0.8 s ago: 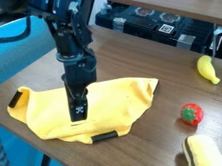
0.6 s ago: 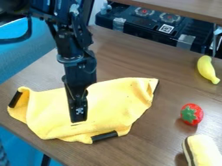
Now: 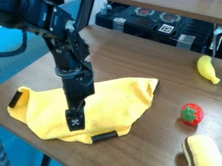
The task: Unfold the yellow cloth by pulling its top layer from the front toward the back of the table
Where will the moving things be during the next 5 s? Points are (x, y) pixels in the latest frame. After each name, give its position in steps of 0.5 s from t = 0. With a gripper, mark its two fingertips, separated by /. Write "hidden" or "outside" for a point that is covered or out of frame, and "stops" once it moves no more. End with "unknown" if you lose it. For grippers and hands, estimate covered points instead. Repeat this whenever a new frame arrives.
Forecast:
black robot gripper: (77, 130)/(79, 112) (77, 133)/(79, 117) (77, 134)/(79, 128) (79, 115)/(80, 107) (81, 96)/(81, 86) (86, 113)/(87, 96) (88, 132)/(89, 115) (87, 133)/(89, 125) (87, 127)/(88, 123) (88, 109)/(89, 105) (92, 86)/(95, 83)

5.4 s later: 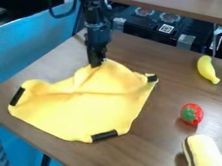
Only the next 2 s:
yellow cloth: (88, 102) (94, 95) (96, 91) (94, 88) (90, 86)
black robot gripper: (96, 67)/(100, 64) (91, 54)/(96, 51) (87, 50)/(91, 47) (80, 44)/(85, 41) (73, 40)/(78, 36)

